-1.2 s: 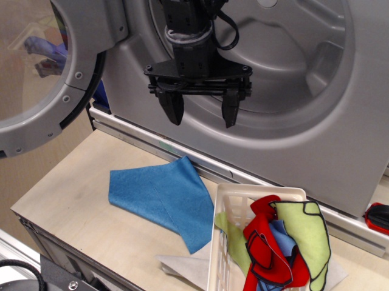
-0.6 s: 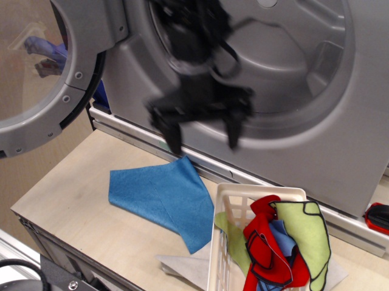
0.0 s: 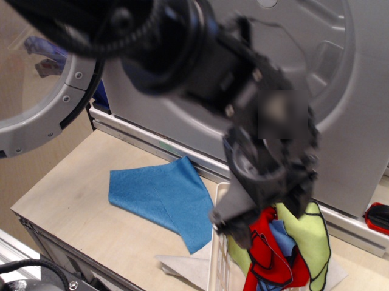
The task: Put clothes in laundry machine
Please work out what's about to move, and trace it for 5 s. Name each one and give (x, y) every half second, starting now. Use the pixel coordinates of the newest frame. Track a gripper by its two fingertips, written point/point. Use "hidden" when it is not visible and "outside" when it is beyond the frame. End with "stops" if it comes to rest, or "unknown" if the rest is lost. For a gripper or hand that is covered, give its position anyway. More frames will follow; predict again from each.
small red cloth: (266, 244) (266, 244) (267, 248) (266, 251) (263, 255) (255, 233) (248, 212) (242, 186) (240, 142) (240, 114) (250, 101)
blue cloth with dark trim: (277, 255) (277, 256) (278, 260) (278, 263) (277, 264) (268, 246) (259, 228) (251, 203) (247, 155) (247, 123) (251, 107)
red and green garment: (297, 250) (297, 250) (297, 251) (295, 253) (292, 255) (292, 249) (291, 243) (291, 239) stops
black gripper: (246, 247)/(299, 216) (255, 257)/(297, 220) (256, 274)/(292, 237) (260, 277)/(286, 248) (266, 272)/(278, 256) (257, 243)/(270, 228) (249, 214)/(262, 200) (242, 182)/(257, 169) (237, 139)/(254, 130) (234, 112)/(253, 105) (245, 100)/(262, 92)

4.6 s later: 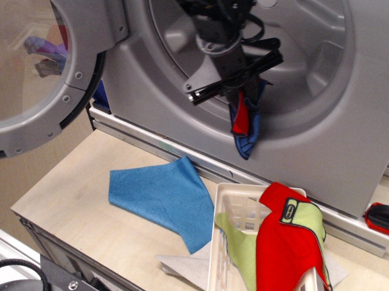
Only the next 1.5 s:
small red cloth: (241, 109) (252, 99) (257, 93) (256, 94)
blue cloth with dark trim: (248, 118) (251, 105) (255, 96) (257, 96)
black gripper: (235, 108)/(253, 101) (247, 98)/(264, 90) (251, 95)/(271, 83) (245, 101)/(273, 84)

